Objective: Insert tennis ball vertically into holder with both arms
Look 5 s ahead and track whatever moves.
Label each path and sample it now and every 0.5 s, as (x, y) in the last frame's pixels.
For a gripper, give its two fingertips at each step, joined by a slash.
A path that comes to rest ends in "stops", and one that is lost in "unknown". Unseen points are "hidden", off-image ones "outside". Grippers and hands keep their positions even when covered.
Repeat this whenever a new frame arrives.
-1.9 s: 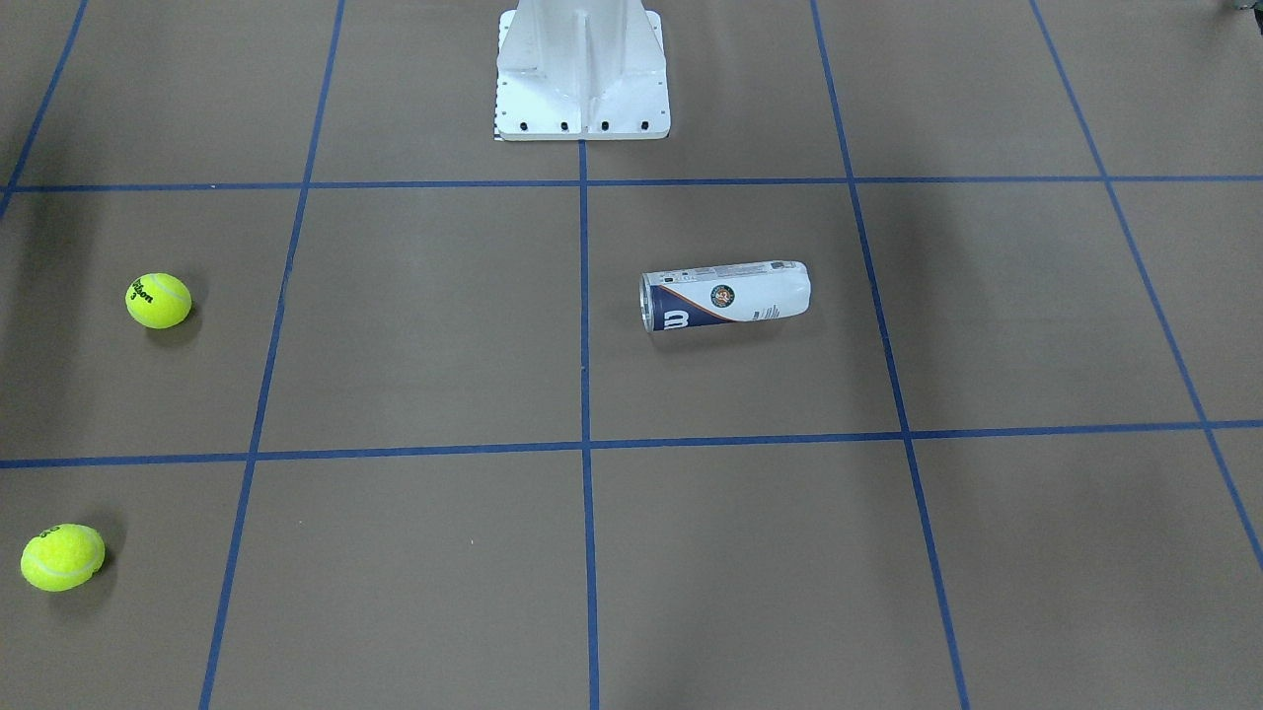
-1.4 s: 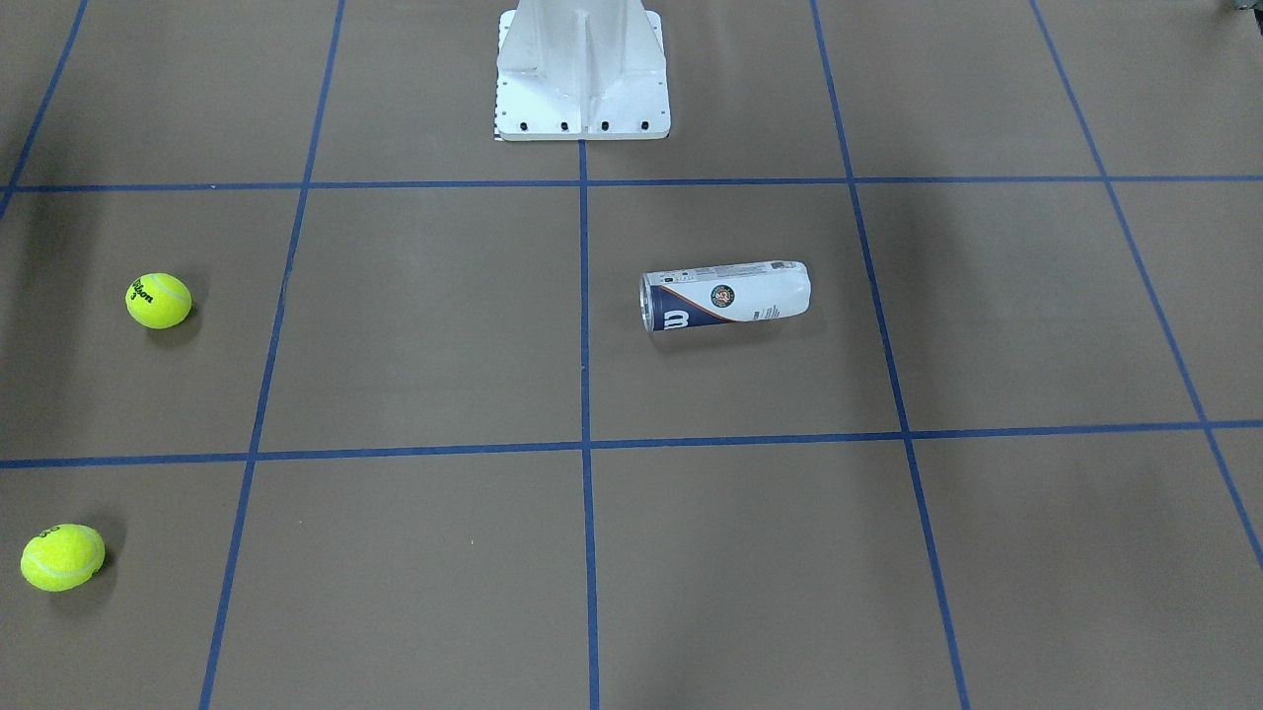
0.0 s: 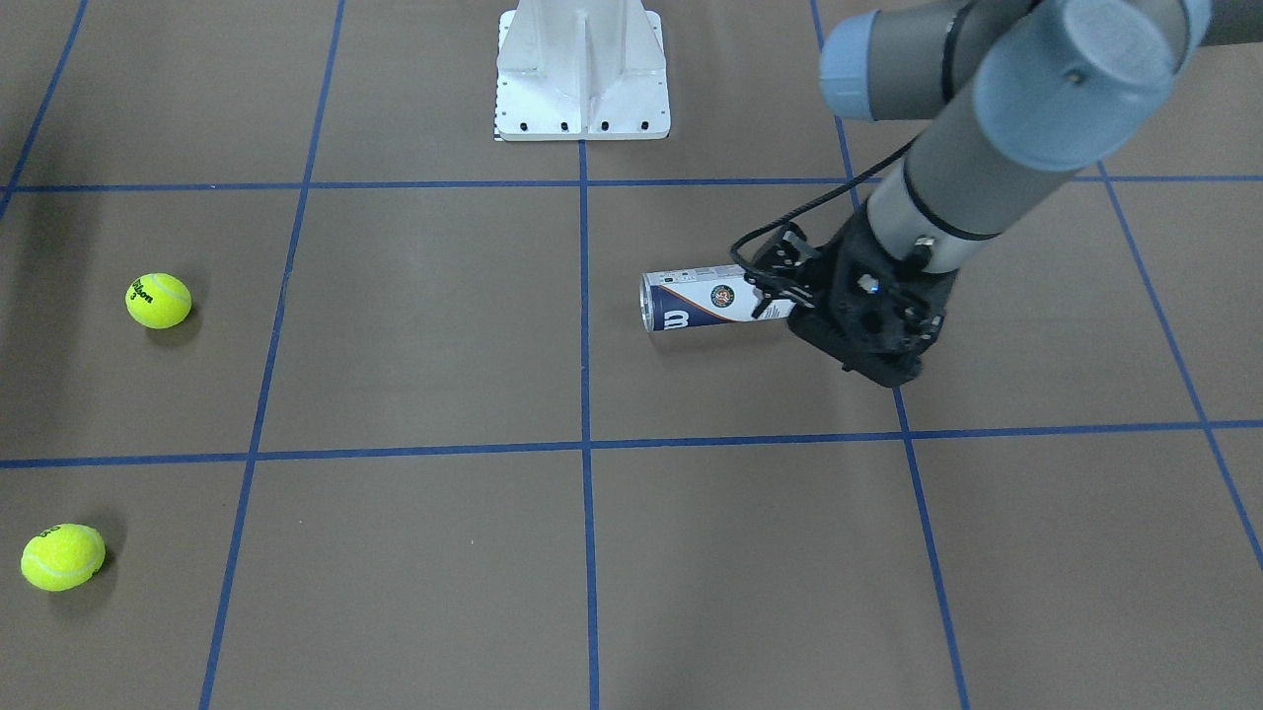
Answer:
robot's left gripper: (842, 358)/(761, 309) (694, 352)/(647, 281) (652, 351)/(632, 289) (669, 339)/(653, 281) (662, 317)/(649, 261) (659, 308)/(648, 253) (658, 309)/(648, 254) (661, 316)/(650, 261) (666, 321)/(655, 267) (666, 322)/(655, 269) (652, 310)/(642, 267)

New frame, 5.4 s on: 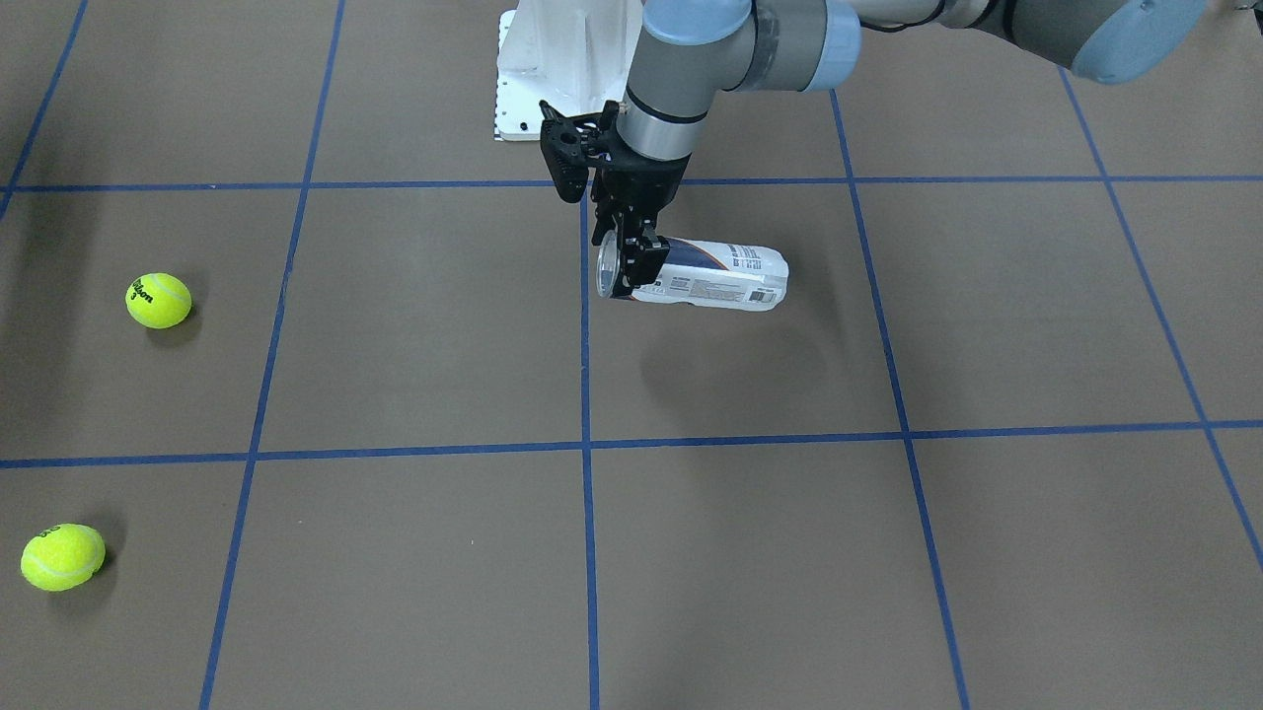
white and navy tennis ball can: (693, 272) (654, 304) (615, 336) (597, 353) (600, 356) stops
robot's left gripper: (621, 290)/(603, 246) (553, 269)/(515, 218) (567, 310)/(519, 253) (638, 365)/(582, 312) (634, 364)/(582, 317) (619, 355)/(569, 308) (622, 357)/(571, 310) (629, 358)/(570, 303) (628, 352)/(566, 292) (668, 333)/(598, 269) (739, 309)/(663, 262)

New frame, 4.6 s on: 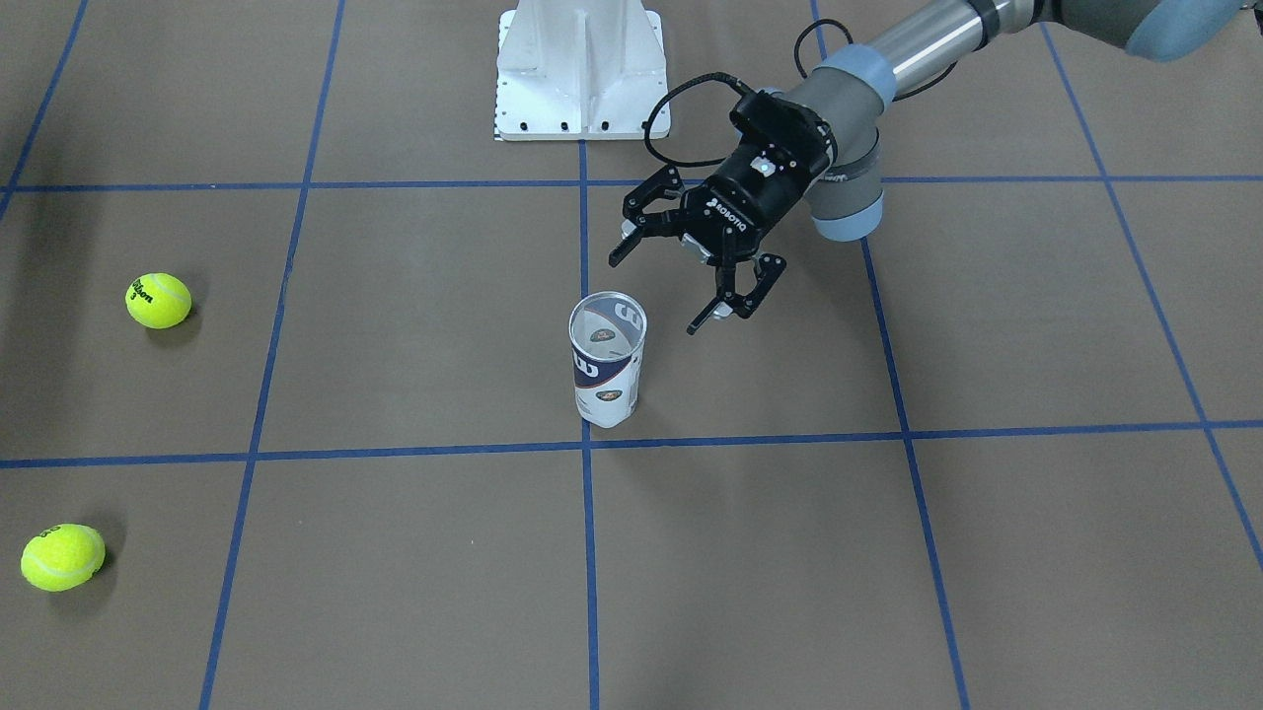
robot's left gripper: (680, 328)/(609, 265) (741, 311)/(666, 266) (723, 309)/(658, 279) (704, 314)/(641, 290) stops
robot's right gripper: outside outside outside outside outside (56, 294)/outside (134, 301)/(58, 306) (166, 298)/(91, 306) (176, 302)/(102, 308) (185, 300)/(111, 307) (189, 301)/(122, 309)

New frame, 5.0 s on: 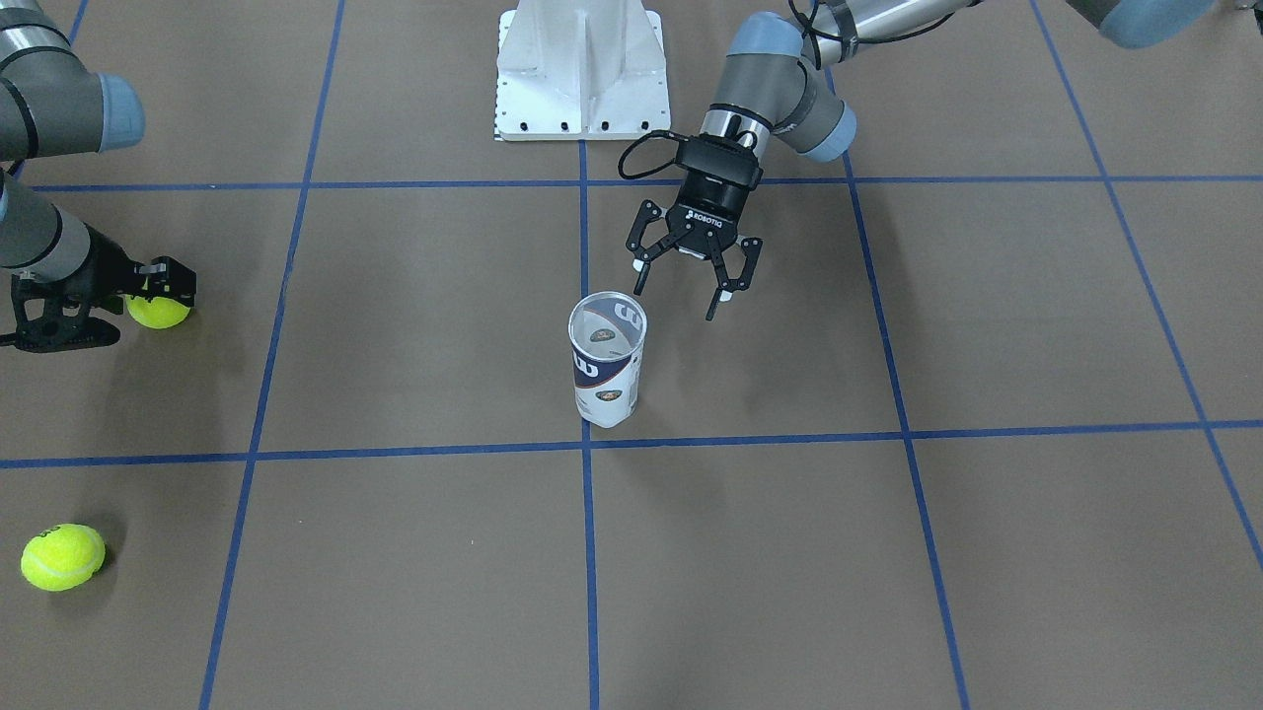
yellow tennis ball with black logo: (158, 300) (160, 299) (162, 298) (173, 301) (214, 315) (254, 330) (303, 336) (345, 337) (370, 330) (394, 324) (414, 317)
robot's left gripper: (704, 319)/(639, 295) (704, 320)/(640, 297) (702, 319)/(638, 296) (704, 320)/(639, 296) (700, 327)/(635, 304) (688, 330)/(621, 307) (652, 339)/(586, 315) (658, 360)/(589, 338) (657, 375)/(588, 353) (652, 377)/(583, 356) (637, 375)/(568, 353)
robot's right gripper: (189, 301)/(122, 309) (187, 302)/(124, 309) (185, 303)/(131, 308) (186, 297)/(134, 305) (205, 309)/(152, 320) (276, 332)/(221, 340) (338, 344)/(283, 349) (376, 341)/(320, 345) (400, 333)/(343, 338) (428, 328)/(370, 333) (442, 322)/(384, 327)

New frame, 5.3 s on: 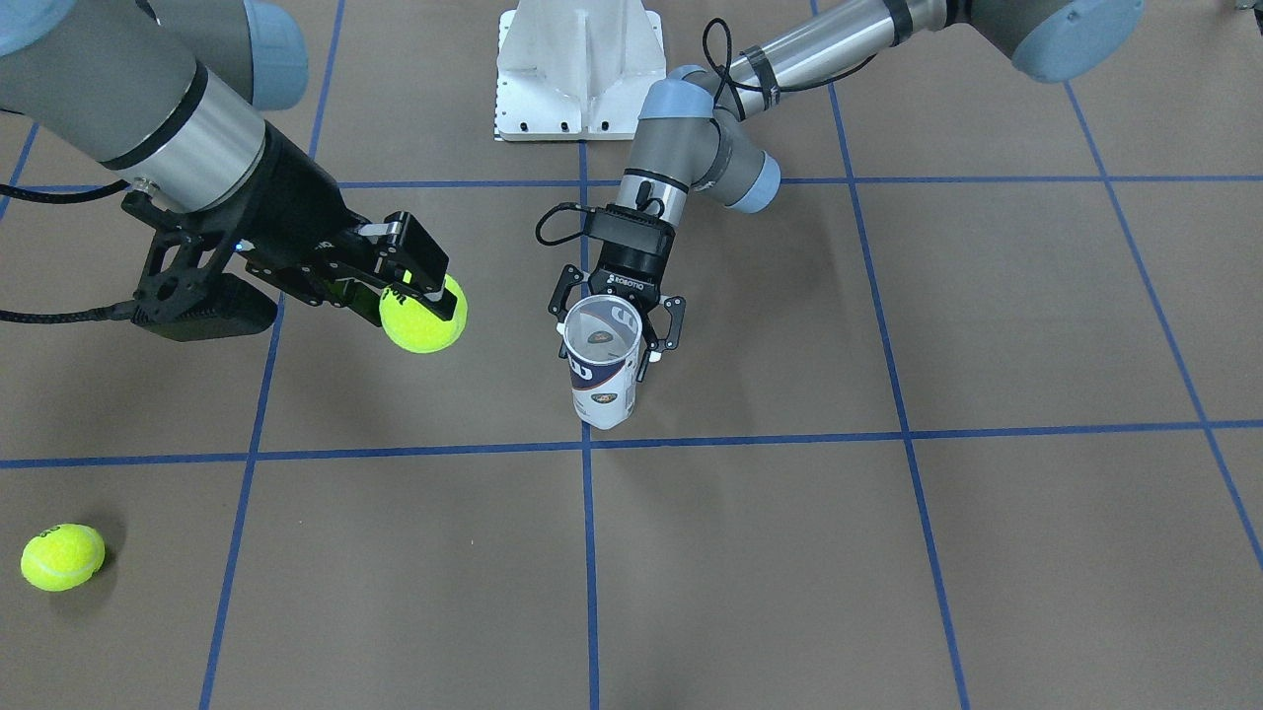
yellow tennis ball with black logo: (422, 314) (449, 303) (476, 292) (500, 284) (524, 281) (549, 307) (573, 332) (584, 349) (586, 361) stops
robot's left gripper: (635, 378)/(566, 356) (637, 382)/(568, 361) (636, 385)/(566, 364) (627, 394)/(560, 374) (613, 398)/(560, 382) (608, 400)/(558, 384) stops
robot's right gripper: (453, 317)/(394, 323) (481, 305)/(421, 312) (510, 295)/(451, 303) (526, 288)/(466, 297) (560, 283)/(499, 292) (597, 313)/(535, 320) (611, 344)/(550, 349) (626, 330)/(537, 339) (602, 341)/(513, 351) (374, 469)/(277, 484) (116, 532)/(10, 566)

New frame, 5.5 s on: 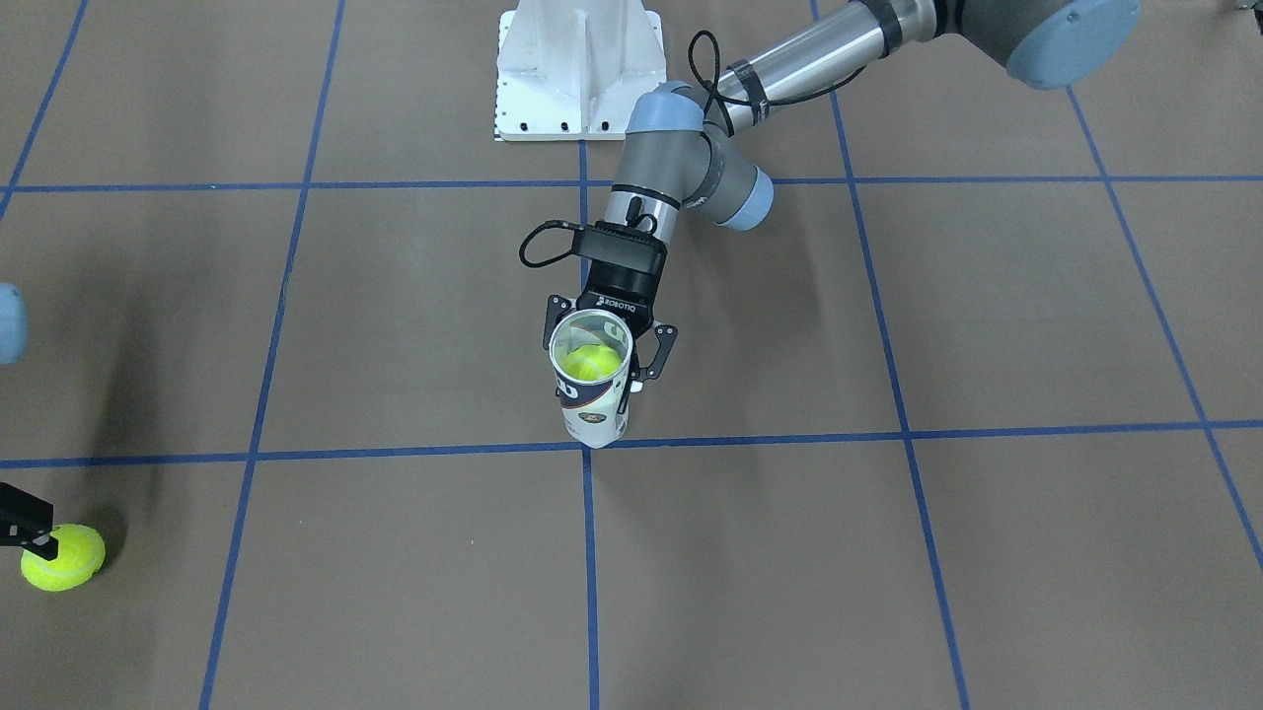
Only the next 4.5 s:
yellow tennis ball: (63, 556) (63, 556) (63, 556) (56, 569) (96, 573) (231, 532) (423, 425) (516, 374) (555, 355) (588, 339)
robot's right gripper: (51, 555)/outside (73, 545)/outside (103, 536)/(14, 569) (93, 551)/(29, 575) (97, 577)/(31, 601) (269, 538)/(209, 552) (473, 424)/(413, 434) (597, 345)/(534, 356) (629, 334)/(567, 343) (619, 341)/(558, 348)

